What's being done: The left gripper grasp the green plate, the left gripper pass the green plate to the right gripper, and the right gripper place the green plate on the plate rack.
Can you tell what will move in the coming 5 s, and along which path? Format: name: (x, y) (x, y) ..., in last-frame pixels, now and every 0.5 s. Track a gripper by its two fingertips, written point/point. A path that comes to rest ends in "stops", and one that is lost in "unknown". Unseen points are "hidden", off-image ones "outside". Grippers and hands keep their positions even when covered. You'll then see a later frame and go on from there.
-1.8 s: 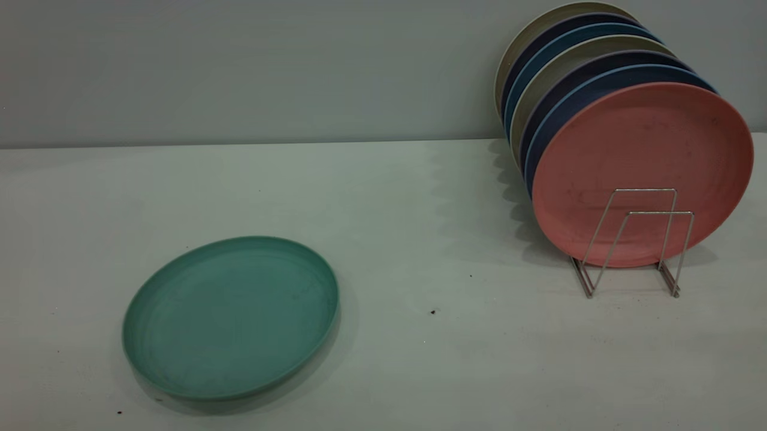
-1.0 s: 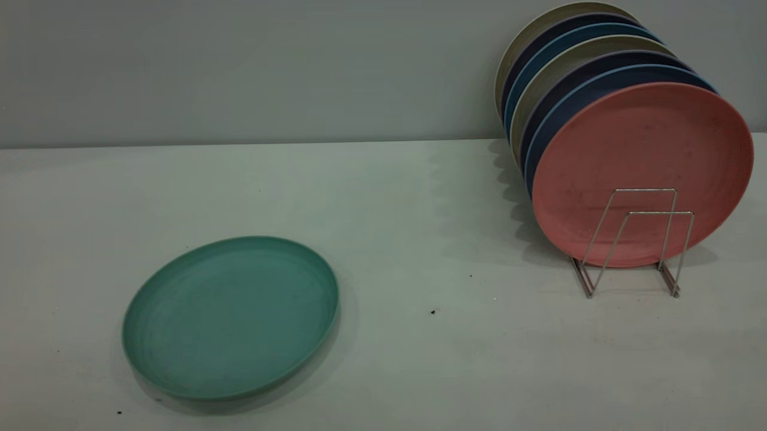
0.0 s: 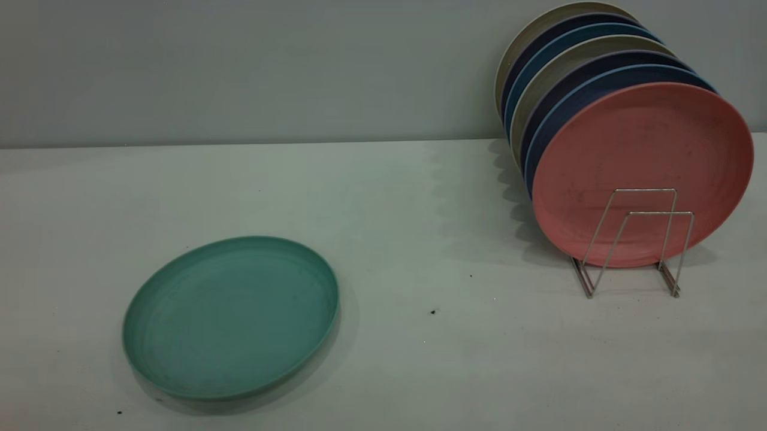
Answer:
green plate: (231, 317) (231, 317) (231, 317) (231, 317) (231, 317) (235, 317) (246, 319) (281, 305) (323, 278) (352, 261) (363, 241)
robot's left gripper: outside outside outside (26, 251)/(83, 247) (113, 307)/(158, 300) (133, 322)/(170, 312) (157, 320)/(159, 320) (189, 260)/(190, 259) (243, 260)/(243, 259) (269, 235)/(270, 234) (272, 233)/(293, 218)
robot's right gripper: outside outside (728, 77)/outside (472, 207)/(514, 199) (450, 221)/(492, 218) (451, 218)/(494, 214) (443, 231)/(488, 234) (469, 217)/(505, 239) (444, 224)/(476, 250) (441, 218)/(472, 246) (455, 234)/(460, 238)

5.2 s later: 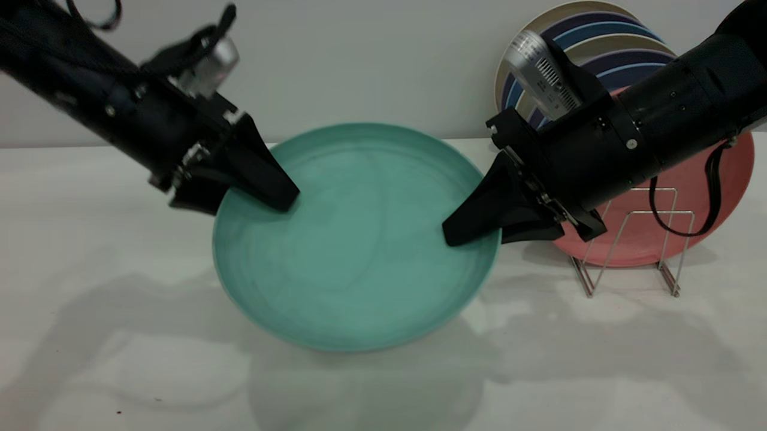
green plate: (357, 237) (411, 227) (544, 90) (595, 102) (645, 114) (657, 130) (654, 182) (654, 196) stops
robot's left gripper: (260, 218)/(290, 199) (211, 131)/(236, 123) (204, 127)/(230, 122) (203, 128)/(230, 121) (203, 128)/(230, 121) (203, 128)/(230, 121) (203, 130)/(230, 122) outside outside outside outside
robot's right gripper: (455, 236)/(458, 239) (503, 209)/(506, 210) (615, 12)/(616, 7) outside (719, 49)/(720, 44) (713, 53)/(715, 43) (691, 85)/(694, 55) outside outside outside outside

